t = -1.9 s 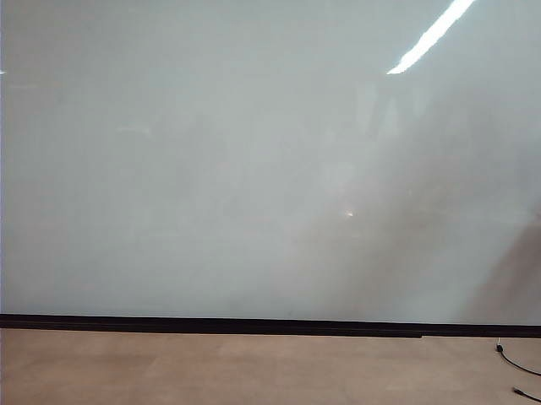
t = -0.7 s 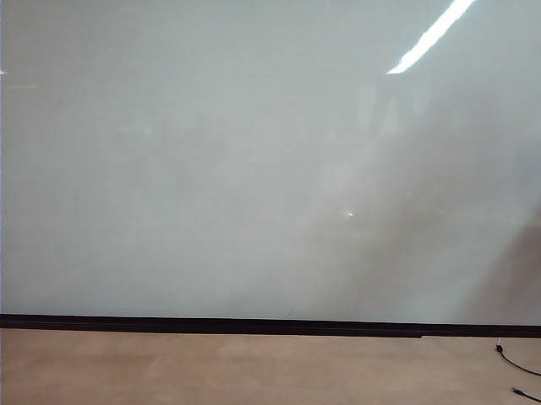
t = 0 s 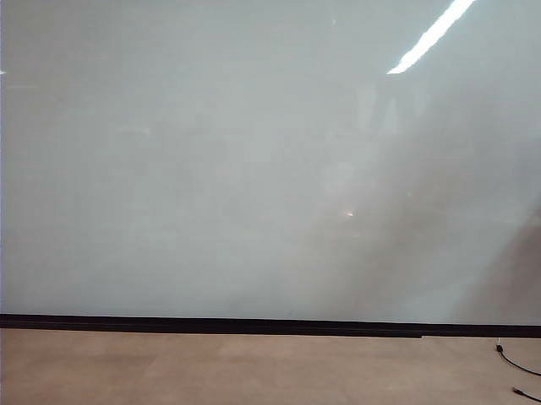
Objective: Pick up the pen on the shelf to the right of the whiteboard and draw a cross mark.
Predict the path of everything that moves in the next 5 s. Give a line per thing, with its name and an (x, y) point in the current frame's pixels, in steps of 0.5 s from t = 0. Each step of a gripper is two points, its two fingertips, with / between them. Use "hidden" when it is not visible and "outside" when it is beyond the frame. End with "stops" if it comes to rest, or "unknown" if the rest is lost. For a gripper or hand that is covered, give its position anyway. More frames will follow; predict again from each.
white marker pen with black band: hidden hidden hidden hidden hidden (399, 123) (356, 121) (308, 106) (291, 94) (292, 88) (294, 84)
robot's right gripper: outside outside outside outside outside (486, 120)/(492, 122) (360, 118)/(365, 120) (305, 105)/(309, 107) (295, 77)/(299, 80) (300, 77)/(304, 79) (305, 81)/(310, 84)

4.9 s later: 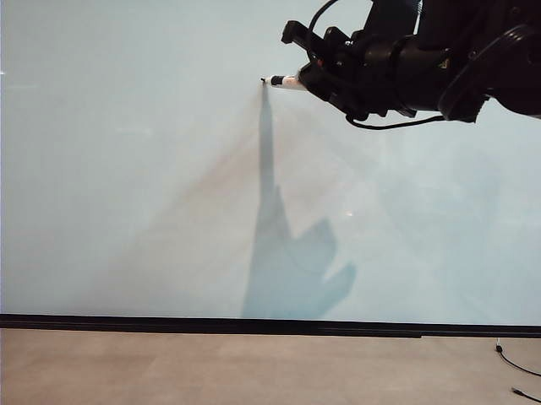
white marker pen with black band: (292, 83) (300, 91) (313, 107) (335, 128) (356, 146) (325, 129) (286, 123) (284, 127) (290, 121) (310, 104) (337, 78)
robot's right gripper: (303, 79)/(307, 82) (309, 85)/(313, 88) (318, 99)/(323, 102) (345, 124)/(349, 127) (367, 144)/(372, 146) (327, 103)/(332, 105) (289, 111)/(293, 110) (285, 123)/(289, 122) (293, 114)/(297, 113) (315, 93)/(319, 92) (335, 72)/(340, 70)

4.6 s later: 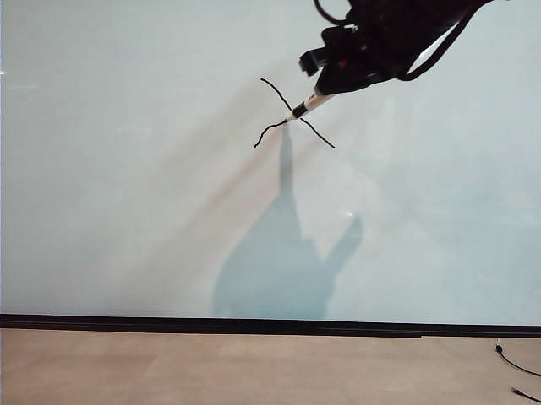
white marker pen with black band: (314, 101) (343, 73) (362, 53) (412, 43) (486, 32) (524, 64) (533, 99) hidden hidden hidden hidden
robot's right gripper: (319, 90)/(324, 89) (339, 67)/(344, 66) (368, 36)/(372, 35) (374, 20)/(379, 19) (502, 22)/(508, 21) outside outside outside outside stops

